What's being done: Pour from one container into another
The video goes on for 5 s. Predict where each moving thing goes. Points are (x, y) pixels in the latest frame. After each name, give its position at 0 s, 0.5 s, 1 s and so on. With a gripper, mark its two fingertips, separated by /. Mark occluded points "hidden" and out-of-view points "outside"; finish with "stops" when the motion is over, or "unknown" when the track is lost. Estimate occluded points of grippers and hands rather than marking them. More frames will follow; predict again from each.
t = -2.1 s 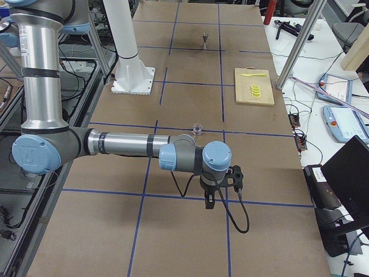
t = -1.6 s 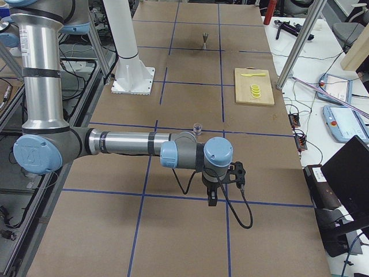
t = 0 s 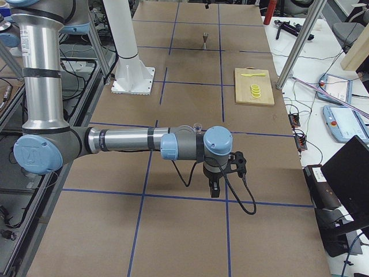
robot's left gripper: (209, 6)/(207, 10) (199, 13)/(198, 18) (188, 28)/(189, 34) (186, 34)/(187, 40) (191, 35)/(193, 41) (194, 39)/(195, 45) (198, 39)/(200, 45) (202, 38)/(204, 45) (203, 41)/(205, 47) stops
robot's right gripper: (211, 172)/(213, 193) (213, 169)/(216, 189) (214, 153)/(218, 172) (208, 120)/(207, 137) (206, 109)/(205, 125) (203, 109)/(202, 125) stops

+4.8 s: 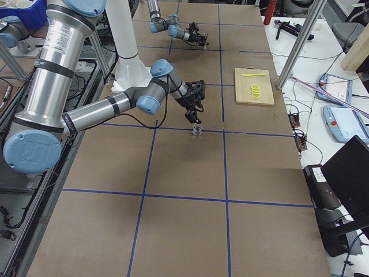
steel jigger: (205, 41) (205, 41) (206, 37) (209, 32) (210, 32) (209, 34) (209, 37) (209, 39) stops
robot's left gripper: (205, 40)/(207, 45) (206, 43)/(207, 45) (209, 39)/(209, 40) (213, 34)/(213, 35) (212, 36)/(212, 38) (212, 38)/(212, 39) (213, 41)/(212, 42) stops
robot's right gripper: (201, 108)/(200, 123) (201, 109)/(200, 123) (201, 109)/(200, 123) (202, 108)/(201, 123) (200, 109)/(199, 122) (193, 112)/(192, 124) (192, 116)/(192, 128) (195, 120)/(195, 132) (196, 126)/(196, 137) stops

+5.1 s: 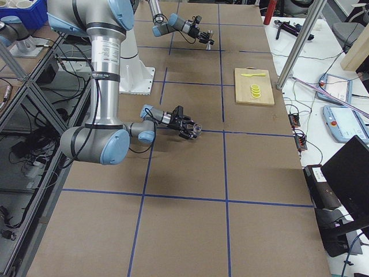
small clear glass cup: (197, 129) (197, 129) (197, 129) (197, 129) (198, 126) (200, 118) (202, 107) (204, 96) (206, 87) (205, 80) (205, 75)
steel jigger: (209, 40) (209, 40) (209, 40) (209, 40) (209, 40) (207, 43) (201, 49) (195, 55) (194, 60) (198, 65) (202, 70)
robot's left gripper: (213, 44)/(212, 45) (213, 44)/(212, 45) (213, 44)/(212, 45) (213, 44)/(212, 45) (213, 44)/(212, 45) (213, 44)/(212, 45) (206, 52)/(206, 53) (198, 61)/(197, 62) (196, 66)/(194, 68) (201, 74)/(199, 75) (207, 77)/(205, 78)
robot's right gripper: (197, 126)/(197, 137) (199, 126)/(199, 136) (200, 126)/(200, 136) (201, 126)/(201, 135) (202, 125)/(203, 131) (204, 116)/(205, 122) (207, 104)/(209, 110) (208, 94)/(211, 98) (208, 84)/(212, 88) (208, 76)/(212, 78) (207, 74)/(212, 76)

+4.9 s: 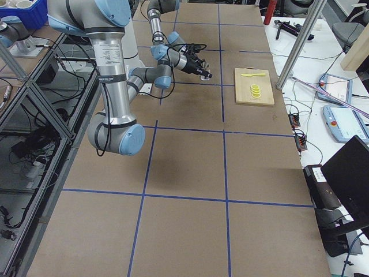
small clear glass cup: (205, 75) (205, 73) (206, 70) (207, 69) (209, 67) (210, 66) (211, 64) (212, 62) (212, 61) stops
robot's right gripper: (207, 75)/(212, 77) (207, 70)/(211, 72) (206, 70)/(211, 71) (209, 68)/(213, 69) (211, 67)/(216, 67) (212, 67)/(218, 66) (213, 65)/(218, 63) (212, 64)/(217, 61) (213, 63)/(218, 60) stops

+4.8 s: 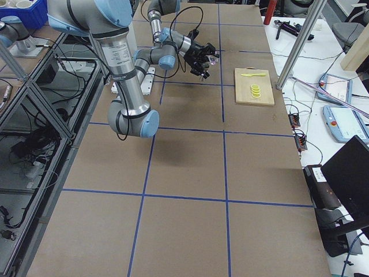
small clear glass cup: (213, 59) (214, 59) (214, 58) (214, 57) (214, 57) (214, 59) (214, 61) (213, 64) (212, 72) (211, 89) (210, 102)
steel jigger: (203, 72) (203, 72) (203, 72) (203, 72) (203, 72) (204, 71) (206, 68) (211, 62) (215, 55) (219, 45) (219, 39)
robot's left gripper: (208, 78)/(206, 79) (208, 78)/(206, 79) (208, 78)/(206, 79) (208, 78)/(206, 79) (208, 77)/(206, 79) (208, 76)/(206, 78) (211, 74)/(209, 76) (215, 70)/(213, 72) (218, 62)/(216, 64) (224, 54)/(222, 55) (222, 40)/(221, 41)
robot's right gripper: (214, 62)/(219, 58) (215, 62)/(220, 57) (216, 61)/(221, 56) (216, 60)/(220, 54) (216, 59)/(221, 55) (217, 59)/(221, 56) (216, 61)/(220, 59) (216, 63)/(219, 63) (216, 69)/(218, 72) (214, 89)/(214, 93) (215, 101)/(215, 106)

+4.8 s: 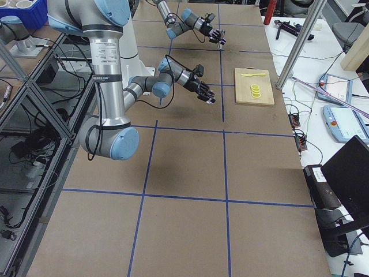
small clear glass cup: (210, 99) (210, 105) (209, 112) (208, 118) (207, 119) (207, 120) stops
steel jigger: (221, 40) (216, 38) (211, 37) (205, 35) (204, 36) (203, 37) (202, 38) (202, 39) stops
robot's left gripper: (224, 44)/(223, 46) (218, 35)/(217, 37) (212, 34)/(212, 36) (207, 38)/(207, 39) (206, 38)/(206, 40) (206, 40)/(206, 41) (205, 40)/(205, 42) (205, 41)/(205, 43) (205, 41)/(205, 43) (204, 40)/(205, 44) (201, 41)/(201, 48)
robot's right gripper: (215, 97)/(215, 102) (215, 104)/(215, 109) (213, 110)/(213, 116) (212, 118)/(211, 125) (212, 118)/(212, 125) (212, 120)/(211, 126) stops

